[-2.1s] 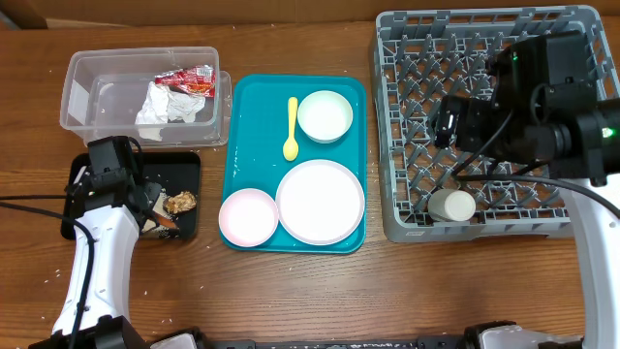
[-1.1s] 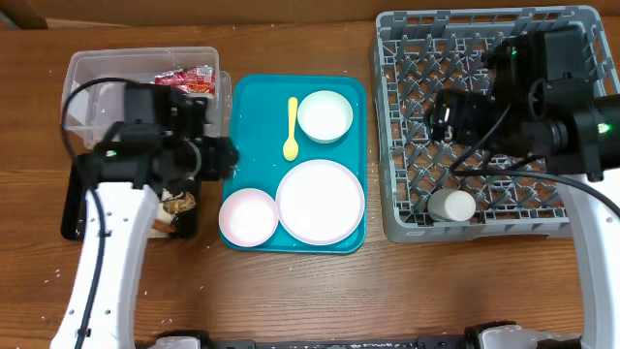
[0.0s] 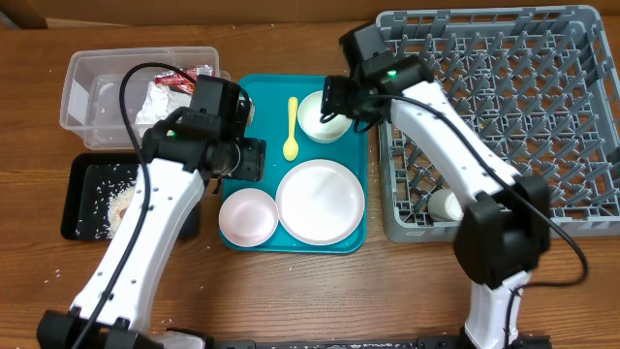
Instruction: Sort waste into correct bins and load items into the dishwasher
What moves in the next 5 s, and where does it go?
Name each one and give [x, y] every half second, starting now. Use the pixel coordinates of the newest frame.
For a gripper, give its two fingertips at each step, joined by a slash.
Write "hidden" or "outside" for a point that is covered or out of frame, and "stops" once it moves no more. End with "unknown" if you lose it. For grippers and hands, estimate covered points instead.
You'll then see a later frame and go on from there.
white bowl: [325, 116] [325, 119] [326, 121] [324, 121] hidden hidden hidden [441, 10] [444, 15] [438, 26] [418, 47]
robot's left gripper: [226, 160]/[260, 162] [210, 156]/[244, 153] [162, 123]/[200, 113] [143, 127]/[185, 113] [107, 128]/[162, 111] [146, 122]/[197, 105] [152, 121]/[201, 105] stops
robot's right gripper: [327, 104]/[359, 110] [339, 133]/[354, 137] [344, 138]/[355, 141] [351, 137]/[351, 137] [369, 61]/[369, 61] outside outside [460, 22]/[460, 22] [464, 25]/[464, 25] [458, 34]/[458, 34] [429, 52]/[439, 48]

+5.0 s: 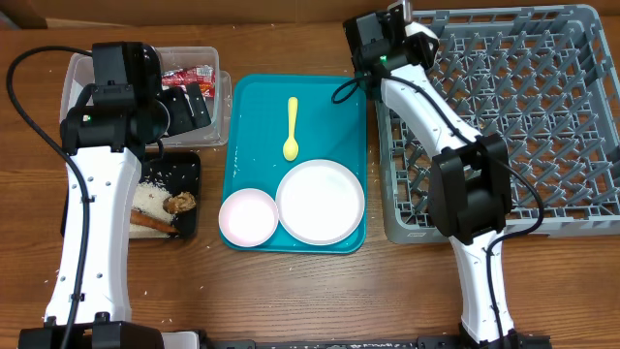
white bowl: [418, 47] [410, 60] [406, 65] [404, 66] [402, 67] [402, 67] [402, 67] [402, 67] [402, 67] hidden [402, 67]
pink bowl: [248, 217] [248, 217] [248, 217] [248, 217] [248, 217] [248, 217] [249, 218] [274, 181] [384, 93] [492, 58] [461, 86]
robot's right gripper: [429, 52]/[439, 48] [403, 68]/[426, 56] [364, 76]/[395, 65] [287, 164]/[300, 161] [268, 214]/[290, 209] [277, 214]/[287, 212] [281, 212]/[281, 212] [288, 197]/[288, 197] [450, 91]/[450, 91] [515, 69]/[515, 69] [470, 81]/[470, 81]

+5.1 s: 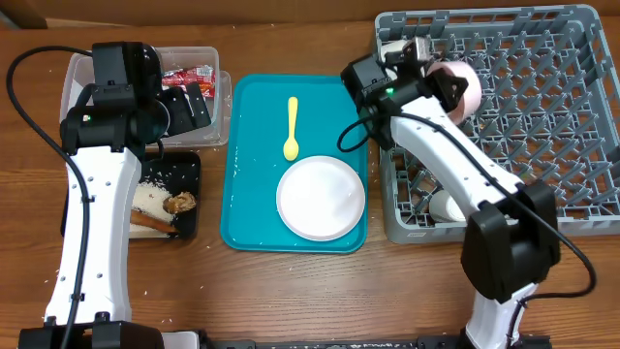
pink bowl: [453, 91] [429, 110] [418, 126] [409, 140] stops
yellow spoon: [292, 130] [292, 130] [292, 130] [292, 130] [292, 130] [291, 129] [303, 126] [371, 112] [440, 98] [484, 116] [486, 145]
robot's right gripper: [467, 86]/[467, 86] [434, 106]/[434, 106] [391, 132]/[420, 103] [319, 121]/[365, 99] [273, 106]/[314, 98] [279, 138]/[307, 134] [287, 134]/[293, 133] [299, 141]/[299, 141] [378, 71]/[378, 71] [490, 115]/[490, 115] [482, 154]/[482, 155]

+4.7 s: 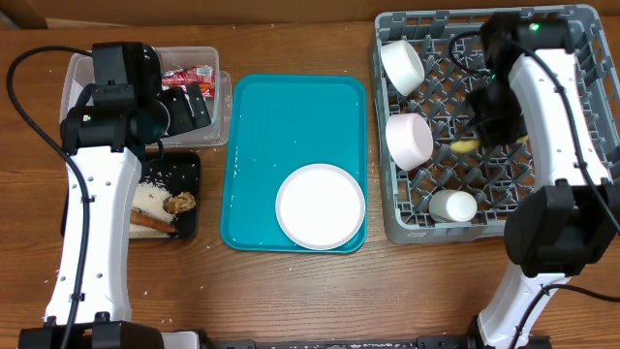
yellow spoon: [488, 142] [484, 147] [459, 172] stops
robot's right gripper: [486, 148]/[486, 148] [484, 149]/[484, 149] [476, 142]/[495, 164] [421, 115]/[468, 136] [294, 179]/[334, 170] [295, 197]/[304, 197] [280, 210]/[282, 210] [263, 226]/[272, 224] [320, 180]/[360, 180] [336, 202]/[363, 198] [336, 205]/[355, 202]

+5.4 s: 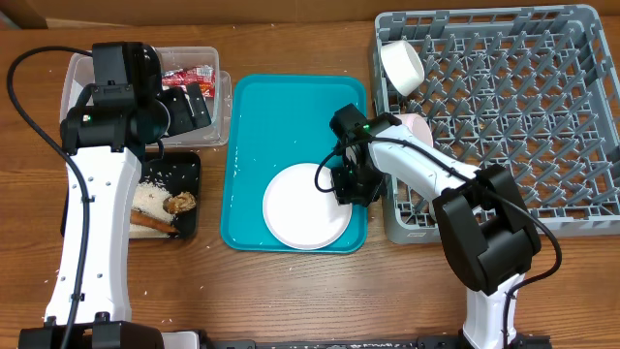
pale pink plate: [307, 207] [305, 207] [303, 207] [296, 191] hidden [482, 34] [471, 52] [462, 66] stops
robot's right gripper: [342, 204]/[356, 202] [347, 205]/[349, 204] [348, 206]/[348, 206] [342, 184]/[342, 184] [437, 62]/[437, 62] [510, 53]/[510, 53] [488, 82]/[505, 92] [484, 69]/[528, 87] [571, 144]/outside outside [511, 171]/[565, 182]

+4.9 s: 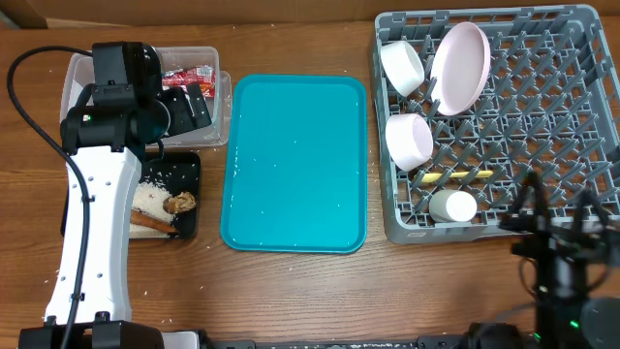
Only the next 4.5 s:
robot's left gripper: [153, 121]/[202, 105] [153, 121]/[202, 105] [153, 121]/[202, 105] [153, 121]/[202, 105] [126, 110]/[184, 96] [151, 183]/[207, 182] [168, 206]/[218, 205] stops
robot's right gripper: [530, 171]/[585, 188] [474, 185]/[521, 190] [464, 190]/[506, 197] stops

